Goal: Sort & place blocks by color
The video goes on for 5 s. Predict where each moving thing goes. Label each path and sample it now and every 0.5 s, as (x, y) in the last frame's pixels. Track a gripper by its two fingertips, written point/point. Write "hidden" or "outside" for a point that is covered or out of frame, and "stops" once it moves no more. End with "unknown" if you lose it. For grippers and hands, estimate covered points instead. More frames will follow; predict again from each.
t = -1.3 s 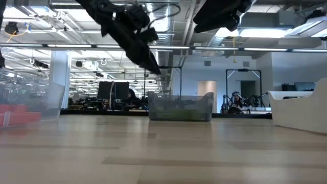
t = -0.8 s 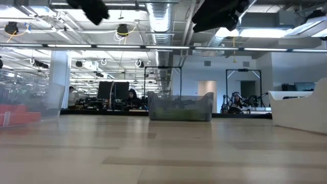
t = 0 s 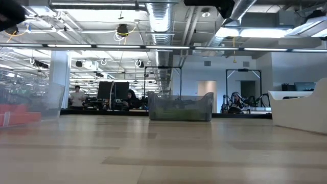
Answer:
robot's right gripper: outside/(185, 4) outside outside outside outside outside outside outside outside outside outside

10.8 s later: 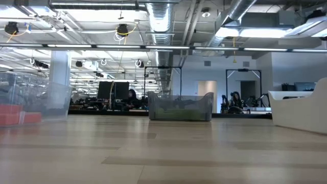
yellow cylinder block: hidden (289, 24) (310, 71) hidden hidden hidden hidden hidden hidden hidden hidden
red block: hidden hidden hidden hidden hidden hidden hidden hidden hidden (10, 80) (12, 93)
robot's left gripper: outside outside outside outside outside outside outside outside (19, 49)/(23, 49) (8, 77)/(16, 82) (55, 33)/(60, 32)
robot's right gripper: outside (271, 34)/(271, 37) (312, 88)/(313, 91) (316, 85)/(318, 92) (315, 82)/(315, 90) (318, 78)/(316, 88) (314, 72)/(311, 85) (274, 26)/(269, 44) outside/(235, 0) outside/(233, 3) outside

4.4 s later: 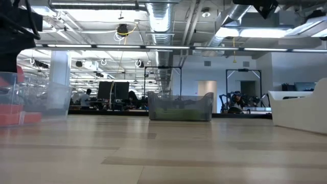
red block: (9, 77) (12, 91) (14, 104) (15, 109) stops
robot's left gripper: (7, 78)/(14, 82) (28, 57)/(35, 61) outside outside outside outside outside outside (84, 18)/(84, 18) (83, 18)/(83, 18) (81, 19)/(81, 19)
robot's right gripper: outside/(234, 3) outside/(232, 4) outside outside outside outside outside outside (261, 19)/(261, 20) (257, 45)/(256, 46) (256, 50)/(255, 51)

